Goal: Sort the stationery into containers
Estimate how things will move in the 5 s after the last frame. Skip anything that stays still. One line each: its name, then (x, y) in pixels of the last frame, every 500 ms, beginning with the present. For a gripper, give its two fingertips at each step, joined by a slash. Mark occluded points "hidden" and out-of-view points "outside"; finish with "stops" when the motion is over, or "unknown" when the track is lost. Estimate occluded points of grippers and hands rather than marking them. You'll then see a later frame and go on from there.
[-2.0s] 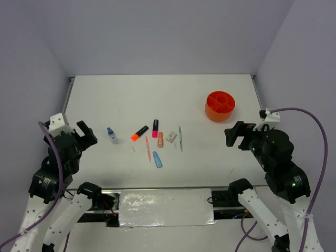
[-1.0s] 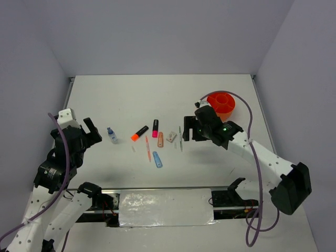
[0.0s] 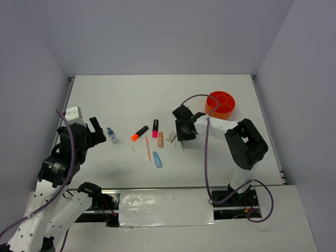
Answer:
green pen: (182, 139) (184, 138) (192, 127) (201, 129) (200, 134) (199, 136) (198, 138) (192, 141) (178, 150) (156, 157) (153, 150)
clear pen cap: (133, 149) (133, 149) (133, 149) (133, 149) (133, 149) (133, 149) hidden hidden hidden (142, 119) (143, 121)
robot's left gripper: (81, 134)/(101, 129) (82, 134)/(102, 129) (91, 131)/(110, 127) (123, 140)/(139, 133) (124, 145)/(135, 140) (127, 150)/(136, 146) (131, 149)/(135, 147) (132, 149)/(133, 149) (136, 119)/(137, 119) (142, 120)/(143, 120) (142, 121)/(143, 122)
robot's right gripper: (181, 140)/(187, 139) (185, 140)/(186, 140) (191, 131)/(192, 131) (201, 132)/(202, 132) (200, 137)/(201, 137) (199, 139)/(200, 139) (198, 141)/(199, 141) (193, 144)/(194, 144) (176, 155)/(177, 155) (157, 161)/(157, 160) (152, 154)/(152, 154)

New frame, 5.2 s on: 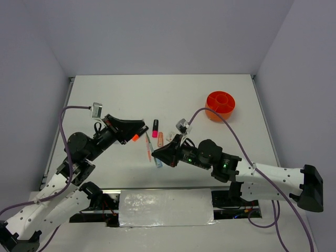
green pen: (151, 148) (151, 146) (150, 144) (149, 142) (144, 139) (146, 141) (145, 142) (146, 142) (146, 139) (143, 132) (141, 128)
robot's left gripper: (143, 122)/(144, 122) (144, 123)/(144, 123) (145, 124)/(145, 124) (144, 124)/(145, 124) (146, 127)/(147, 128) (148, 129)/(149, 130) (148, 129)/(150, 133) (143, 117)/(146, 120) (146, 121)/(147, 121) (140, 110)/(141, 111) (138, 111)/(140, 112)
robot's right gripper: (152, 152)/(152, 152) (151, 150)/(152, 150) (150, 147)/(151, 146) (149, 143)/(150, 143) (145, 143)/(145, 143) (140, 146)/(144, 141) (138, 142)/(139, 141) (139, 142)/(140, 141) (141, 142)/(142, 141) (135, 129)/(136, 128) (135, 131)/(136, 130)

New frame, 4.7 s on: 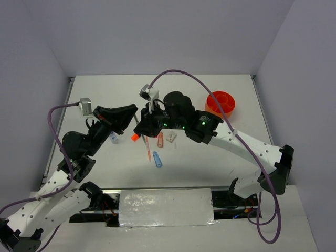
green pen: (140, 128) (141, 127) hidden hidden hidden hidden hidden hidden hidden (220, 96) (220, 96)
orange pen: (148, 149) (148, 149) (148, 149) (148, 149) (148, 149) (148, 149) (148, 149) (148, 149) (147, 149) (147, 149) (142, 139)
robot's left gripper: (138, 108)/(139, 109) (138, 110)/(148, 115) (109, 112)/(127, 117) (114, 136)/(132, 142) (117, 136)/(134, 143) (116, 136)/(133, 142) (124, 140)/(142, 140) (134, 147)/(150, 144) (138, 149)/(152, 147) (145, 148)/(146, 147) (142, 139)/(143, 139)
robot's right gripper: (134, 128)/(135, 127) (136, 130)/(137, 129) (184, 90)/(185, 90) (226, 76)/(227, 77) (226, 87)/(227, 87) (217, 93)/(232, 96) (204, 83)/(221, 87) (193, 122)/(210, 123) (192, 131)/(209, 131) (191, 133)/(207, 132) (182, 140)/(197, 139)

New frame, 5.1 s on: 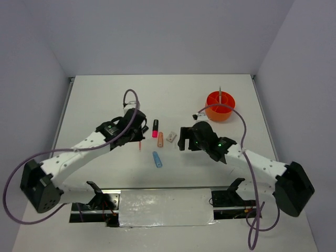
orange pen: (140, 137) (123, 139) (124, 139) (124, 140) (128, 140) (148, 142) (156, 142) stops
clear pen cap: (175, 145) (175, 145) (175, 145) (175, 145) hidden (167, 121) (166, 118) (162, 120) (161, 117) (160, 118) (159, 121)
robot's left gripper: (140, 135)/(141, 135) (123, 138)/(124, 138) (124, 138)/(125, 139) (124, 139)/(125, 139) (126, 139)/(127, 140) (151, 141)/(151, 142) (156, 141)/(157, 142) stops
robot's right gripper: (179, 143)/(194, 142) (170, 141)/(180, 140) (172, 143)/(177, 142) (174, 143)/(176, 143) (176, 139)/(176, 139) (168, 114)/(168, 114) (168, 112)/(168, 112) (162, 116)/(163, 115) (163, 112)/(163, 112) (162, 112)/(162, 112) (161, 116)/(162, 116)

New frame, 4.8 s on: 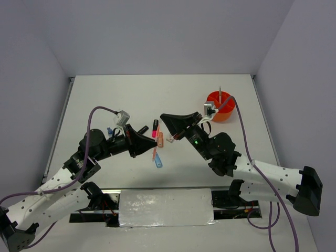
clear pen cap: (160, 119) (159, 123) (158, 124) (158, 124) (159, 122) (158, 124) (158, 124) (159, 126) hidden hidden hidden
robot's right gripper: (162, 114)/(162, 114) (160, 117)/(160, 117) (159, 121)/(159, 120) (155, 127)/(158, 124) (152, 131)/(154, 129) (151, 133)/(151, 132) (150, 134)/(153, 131) (151, 132)/(156, 125) (153, 129)/(156, 125) (154, 127)/(156, 125) (154, 127)/(154, 127)

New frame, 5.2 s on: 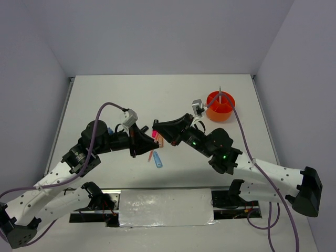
orange pen: (154, 144) (153, 146) (151, 149) (154, 143) (155, 141) (158, 146) (170, 133) (221, 100) (228, 90) (225, 92) (222, 97)
clear pen cap: hidden hidden hidden (154, 129) (153, 129) (158, 133) (169, 122) hidden hidden hidden hidden
robot's left gripper: (158, 143)/(159, 145) (157, 147)/(157, 148) (154, 150)/(154, 151) (158, 142)/(158, 144) (158, 142)/(159, 144) (162, 147)/(162, 149) (154, 133)/(162, 148) (126, 138)/(142, 147) stops
robot's right gripper: (153, 125)/(153, 125) (147, 130)/(147, 130) (146, 134)/(147, 134) (152, 140)/(158, 133) (164, 141)/(170, 131) (150, 138)/(152, 134) (166, 119)/(167, 118) (225, 86)/(226, 86) (233, 80)/(234, 80) (230, 78)/(231, 78) (222, 84)/(235, 87)

